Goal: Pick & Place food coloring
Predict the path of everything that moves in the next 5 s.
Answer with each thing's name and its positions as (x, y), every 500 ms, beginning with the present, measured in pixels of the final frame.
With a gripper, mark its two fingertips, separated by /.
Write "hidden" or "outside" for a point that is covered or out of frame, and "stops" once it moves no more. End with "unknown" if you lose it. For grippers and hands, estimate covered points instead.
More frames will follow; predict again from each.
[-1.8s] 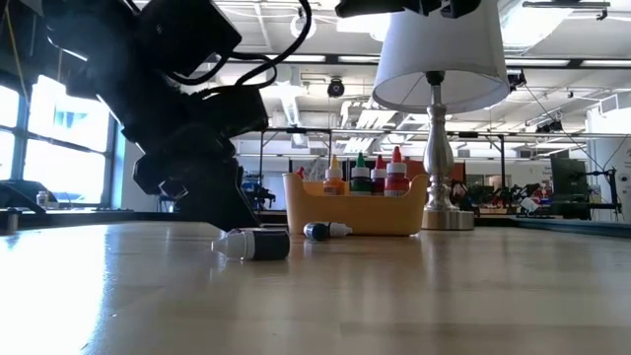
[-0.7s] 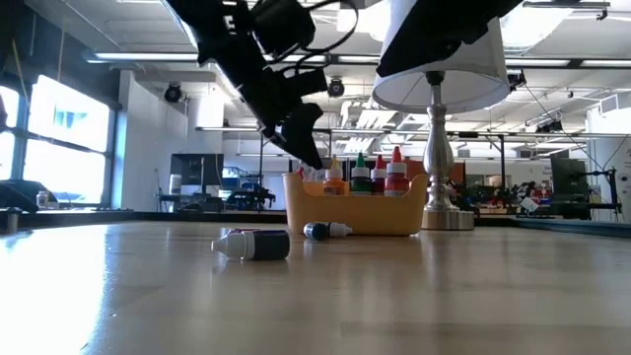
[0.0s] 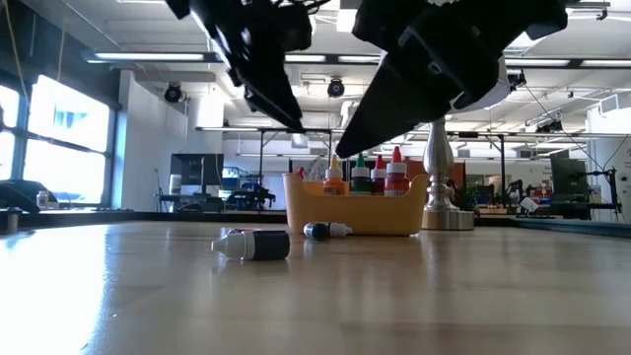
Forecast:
small dark blue food coloring bottle: (252, 245) (252, 245) (252, 245) (252, 245) (252, 245) (252, 245) (252, 245) (252, 245) (253, 242) (259, 227) (264, 213)
small red food coloring bottle: (244, 237) (244, 237) (244, 237) (244, 237) (254, 212) (273, 172) (303, 146) (310, 172) hidden hidden hidden
robot's left gripper: (298, 129)/(298, 121) (258, 153)/(264, 140) (261, 218)/(276, 213) (247, 232)/(261, 230) (241, 248)/(255, 250) (266, 217)/(270, 217) (323, 140)/(327, 141) (312, 164)/(321, 163) (312, 117)/(320, 115) (310, 61)/(318, 56) (265, 33)/(270, 29)
robot's right gripper: (339, 151)/(338, 152) (343, 145)/(338, 150) (366, 123)/(346, 136) (346, 154)/(326, 161) (328, 180)/(319, 181) (325, 182)/(317, 182) (321, 187)/(314, 186) (306, 193)/(304, 191) (269, 222)/(263, 219) (267, 280)/(261, 270) (266, 227)/(263, 226)

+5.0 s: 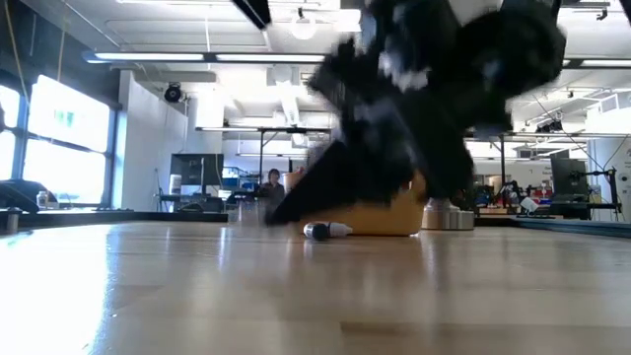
small dark green food coloring bottle: (317, 231) (317, 231) (317, 231) (316, 231) (316, 231) (318, 217) (324, 181) (330, 145) (355, 168) hidden hidden
robot's left gripper: (265, 33)/(270, 29) outside outside (163, 10)/(165, 2) (168, 16)/(172, 8) (168, 16)/(172, 8) (168, 16)/(171, 9) (167, 17)/(170, 10) (164, 18)/(166, 7) (164, 77)/(168, 72) (275, 152)/(278, 145)
robot's right gripper: (266, 227)/(263, 226) (328, 135)/(332, 133) (326, 151)/(331, 147) (314, 189)/(323, 187) (311, 201)/(321, 202) (316, 227)/(327, 226) (315, 231)/(319, 230) (309, 150)/(312, 150) (351, 172)/(355, 169) (352, 151)/(356, 147) (365, 86)/(369, 87)

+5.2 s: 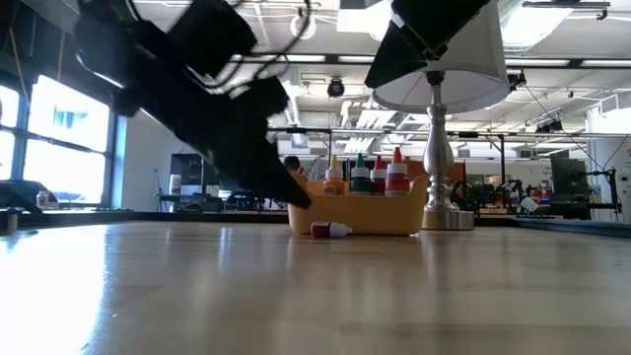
small red food coloring bottle: (330, 230) (343, 229) (343, 229) (345, 229) (349, 222) (357, 180) (338, 179) hidden hidden hidden hidden
robot's left gripper: (302, 199)/(305, 200) (343, 211)/(349, 217) (331, 214)/(337, 222) (335, 222)/(339, 229) (335, 232)/(337, 234) (348, 181)/(350, 182) (327, 176)/(332, 179) (280, 97)/(283, 100) (183, 37)/(181, 33) (156, 56)/(152, 53) (152, 70)/(146, 67)
robot's right gripper: (366, 85)/(370, 85) (367, 86)/(370, 85) (368, 87)/(370, 86) (368, 87)/(370, 86) (368, 87)/(370, 86) (368, 87)/(370, 86) (368, 87)/(371, 86) (438, 83)/(441, 79) (498, 79)/(491, 81) (544, 33)/(524, 40) (560, 33)/(537, 39)

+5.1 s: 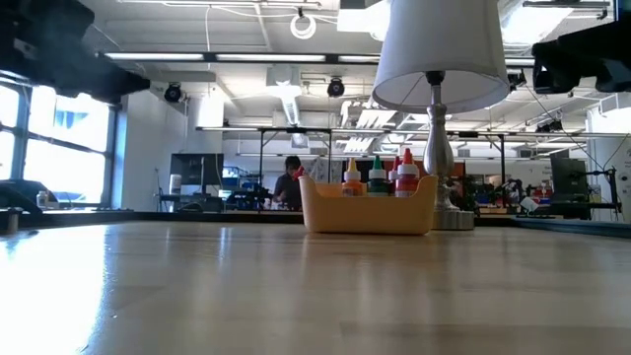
robot's right gripper: (557, 41)/(535, 46) (544, 52)/(525, 59) stops

